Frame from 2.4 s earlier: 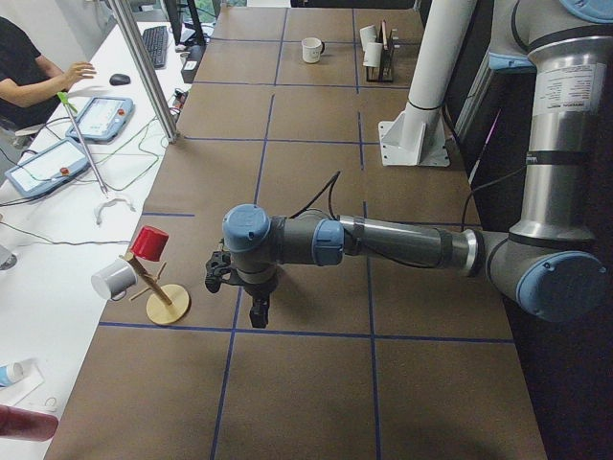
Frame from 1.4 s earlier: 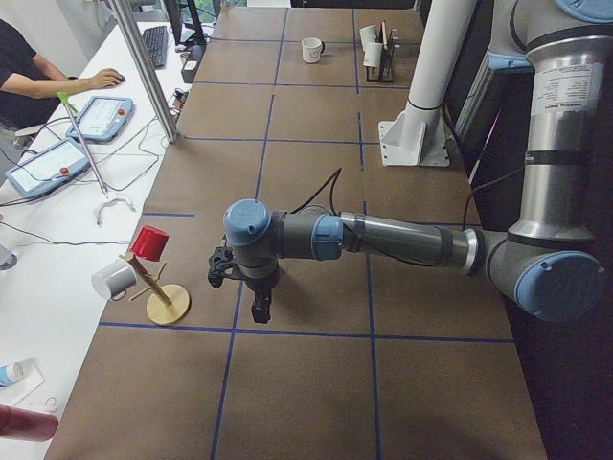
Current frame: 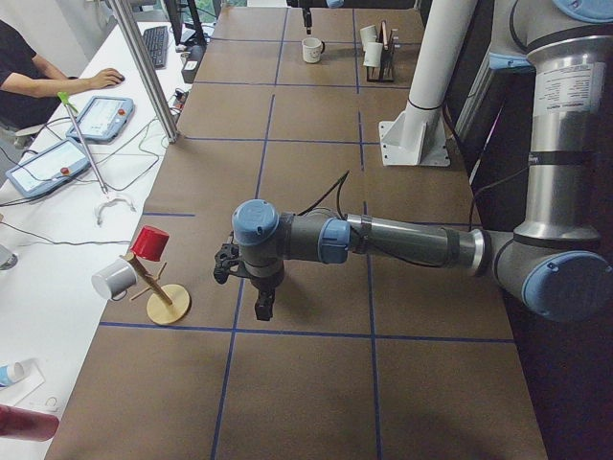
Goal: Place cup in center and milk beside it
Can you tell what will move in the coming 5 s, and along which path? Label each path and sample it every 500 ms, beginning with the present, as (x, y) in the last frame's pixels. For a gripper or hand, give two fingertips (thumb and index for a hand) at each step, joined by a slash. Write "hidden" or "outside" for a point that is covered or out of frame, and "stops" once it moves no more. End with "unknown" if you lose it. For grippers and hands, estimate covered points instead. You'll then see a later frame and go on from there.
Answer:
white mug with dark handle: (312, 50) (312, 50) (308, 66) (303, 85) (297, 104) (292, 116) (290, 119) stops
hand on the right: outside outside outside outside outside outside outside outside (110, 63)/(121, 56) (117, 63)/(127, 57) (127, 63)/(137, 59)
robot's left gripper: (268, 316)/(276, 283) (268, 315)/(276, 282) (268, 314)/(275, 281) (267, 312)/(275, 279) (267, 311)/(274, 278) (266, 309)/(274, 276) (266, 309)/(274, 276) (264, 302)/(273, 270) (270, 244)/(278, 216) (264, 241)/(274, 217) (248, 250)/(261, 227)
robot's right gripper: (309, 38)/(307, 31) (311, 47)/(309, 41) (308, 45)/(307, 45) (302, 68)/(301, 68) (294, 101)/(294, 101) (290, 109)/(290, 108) (288, 114)/(288, 113) (285, 112)/(284, 107) (278, 70)/(279, 64) (285, 55)/(285, 49) (288, 54)/(287, 48)

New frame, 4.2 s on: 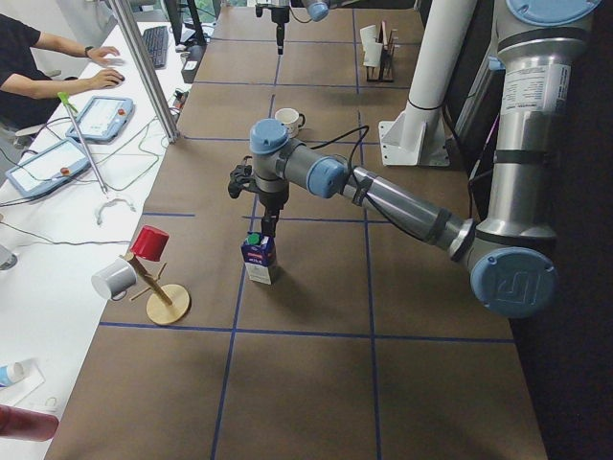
blue and white milk carton: (260, 258) (260, 258) (260, 258) (260, 256) (266, 245) (281, 173) (286, 144) (285, 136) (284, 129) stops
hand on the right: (110, 63)/(121, 56) (121, 63)/(131, 58) (128, 64)/(137, 59) stops
robot's left gripper: (272, 237)/(280, 211) (256, 245)/(268, 221) (246, 252)/(259, 229) (247, 258)/(258, 236) (257, 241)/(261, 230) (272, 163)/(273, 152) (283, 125)/(283, 117) (283, 121)/(282, 114) (283, 122)/(282, 115) (284, 123)/(284, 115) (287, 118)/(286, 102)
robot's right gripper: (280, 60)/(281, 54) (287, 54)/(286, 48) (288, 54)/(288, 47) (289, 54)/(288, 47) (289, 54)/(289, 48) (292, 53)/(291, 46) stops

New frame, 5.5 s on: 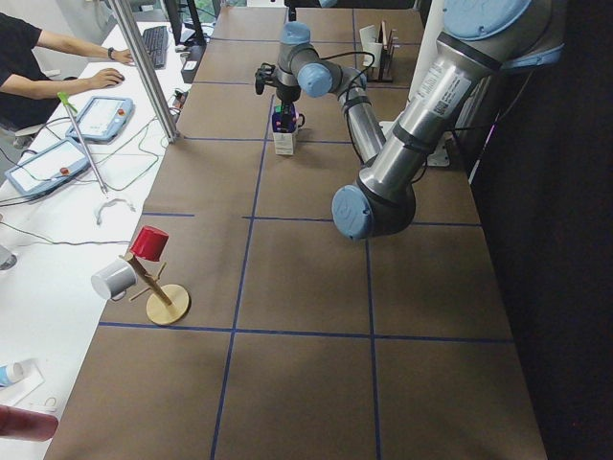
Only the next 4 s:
hand on the left: (114, 73)/(125, 77) (114, 73)/(125, 77) (114, 73)/(125, 77) (114, 73)/(125, 77) (98, 66)/(106, 68) (80, 59)/(85, 59) (69, 71)/(74, 77) (63, 88)/(71, 101) (62, 89)/(74, 101)
hand on the right: (129, 64)/(138, 61) (129, 64)/(137, 60) (128, 64)/(137, 59) (127, 63)/(136, 59) (127, 63)/(136, 58) (127, 62)/(135, 58) (103, 66)/(110, 62) (72, 71)/(78, 68) (53, 76)/(59, 76)
robot's left gripper: (284, 133)/(286, 115) (264, 191)/(274, 170) (233, 274)/(250, 247) (248, 316)/(262, 284) (254, 313)/(267, 280) (253, 309)/(267, 277) (258, 313)/(271, 280) stops
robot's right gripper: (293, 41)/(292, 35) (294, 19)/(291, 11) (298, 3)/outside (299, 3)/outside (302, 4)/outside stops

